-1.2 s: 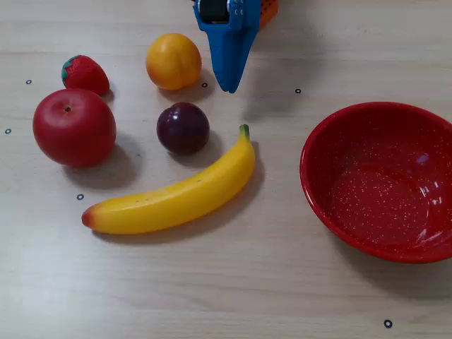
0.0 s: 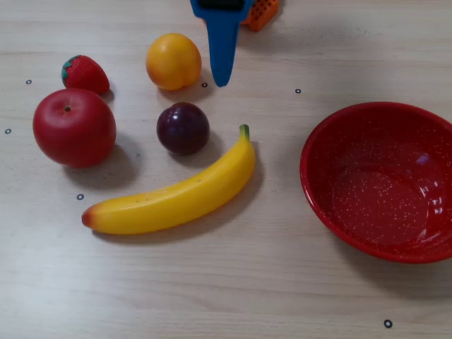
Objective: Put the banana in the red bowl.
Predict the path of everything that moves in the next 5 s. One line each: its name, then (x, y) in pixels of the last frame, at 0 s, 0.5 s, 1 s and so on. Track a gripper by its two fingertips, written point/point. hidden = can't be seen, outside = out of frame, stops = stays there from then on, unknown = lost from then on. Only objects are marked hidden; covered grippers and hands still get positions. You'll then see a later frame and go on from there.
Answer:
yellow banana: (178, 200) (178, 200) (178, 200) (176, 200) (174, 191) (184, 147) (239, 88) (380, 99) (394, 175) (399, 190) (393, 190)
blue robot gripper: (222, 85)/(220, 51) (216, 155)/(204, 108) (210, 225)/(187, 166) (210, 230)/(190, 178) (199, 215)/(188, 175) (210, 179)/(199, 139) (282, 120)/(257, 81) (438, 113)/(386, 80) (443, 189)/(384, 150) (451, 127)/(375, 100) (413, 28)/(346, 24)

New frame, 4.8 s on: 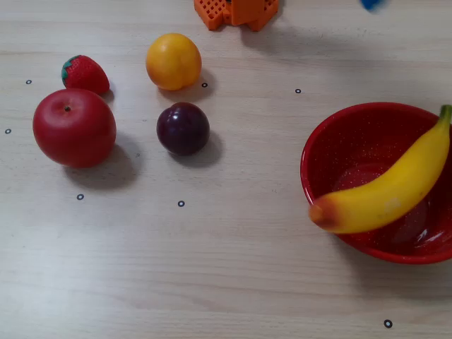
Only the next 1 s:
blue robot gripper: (451, 13)/(371, 9) (355, 51)/(308, 47) (257, 88)/(245, 86)

